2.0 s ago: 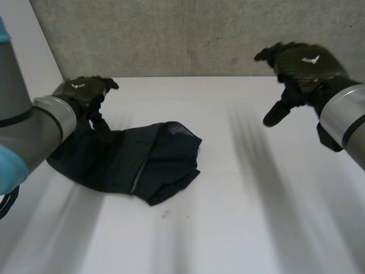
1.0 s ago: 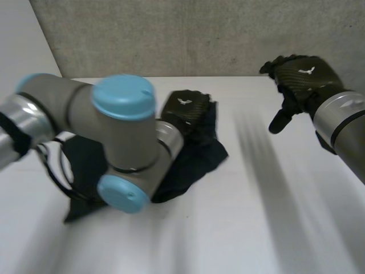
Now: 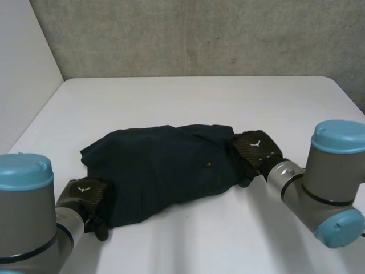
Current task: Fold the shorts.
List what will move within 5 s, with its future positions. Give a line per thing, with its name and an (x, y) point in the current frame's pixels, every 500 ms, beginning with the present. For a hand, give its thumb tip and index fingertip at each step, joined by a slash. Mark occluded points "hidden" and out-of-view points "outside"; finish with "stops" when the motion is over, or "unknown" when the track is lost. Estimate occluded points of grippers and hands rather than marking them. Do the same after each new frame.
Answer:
dark shorts: (161, 168) (158, 168) (158, 167) (182, 105) (182, 118) (184, 150) (196, 160) (196, 159) (196, 154) (196, 151) (193, 157)
left robot hand: (103, 237)/(111, 194) (108, 231)/(116, 200) (107, 217)/(113, 197) outside (64, 60)/(68, 43) (88, 97)/(93, 65) (123, 165)/(129, 115) (132, 235)/(142, 192) (137, 213)/(145, 176) (138, 193)/(143, 167) (120, 186)/(131, 165)
right robot hand: (243, 183)/(231, 148) (242, 163)/(231, 140) (244, 157)/(233, 136) outside (261, 77)/(251, 54) (264, 113)/(250, 81) (268, 169)/(248, 126) (271, 200)/(247, 167) (269, 183)/(249, 163) (270, 184)/(251, 165) (269, 196)/(252, 175)

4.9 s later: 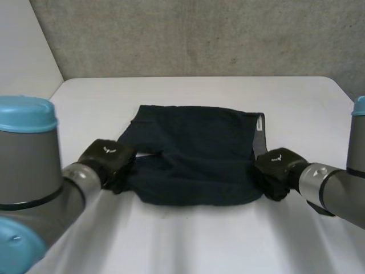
dark shorts: (195, 155) (186, 166) (186, 166) (187, 166) (188, 173) (193, 204) (198, 185) (198, 184) (198, 184) (199, 186) (189, 87)
left robot hand: (123, 188)/(133, 168) (108, 178)/(121, 150) (105, 221)/(115, 188) (113, 210)/(125, 182) (107, 215)/(119, 188) (102, 254)/(113, 226) (122, 175)/(136, 149) (129, 167)/(140, 144) (125, 172)/(138, 148) (124, 177)/(137, 153) outside
right robot hand: (273, 196)/(255, 176) (255, 194)/(240, 171) (257, 193)/(242, 170) (258, 194)/(244, 172) (268, 206)/(251, 183) (293, 246)/(270, 218) (280, 178)/(262, 153) (276, 182)/(258, 155) (272, 182)/(254, 151) (268, 183)/(255, 156) outside

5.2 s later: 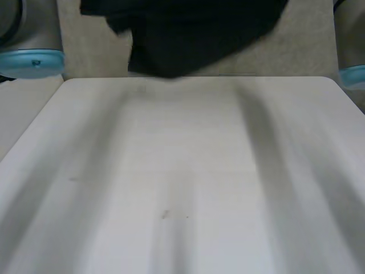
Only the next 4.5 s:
dark shorts: (182, 20) (180, 106) (185, 154) (195, 178) (209, 150) (208, 155) (214, 156) (232, 161) (207, 165) (193, 167)
left robot hand: outside (116, 188)/(124, 167) (116, 182)/(127, 161) (117, 171)/(132, 151) (149, 120)/(159, 91) (145, 131)/(154, 84) (135, 168)/(143, 114) (133, 160)/(141, 105) (139, 139)/(149, 83) (143, 126)/(153, 70)
right robot hand: outside (244, 179)/(231, 157) (253, 181)/(240, 158) (267, 184)/(254, 161) (269, 131)/(259, 106) (284, 140)/(277, 97) (288, 189)/(279, 162) (307, 167)/(295, 141) (244, 148)/(230, 104) (206, 137)/(192, 81)

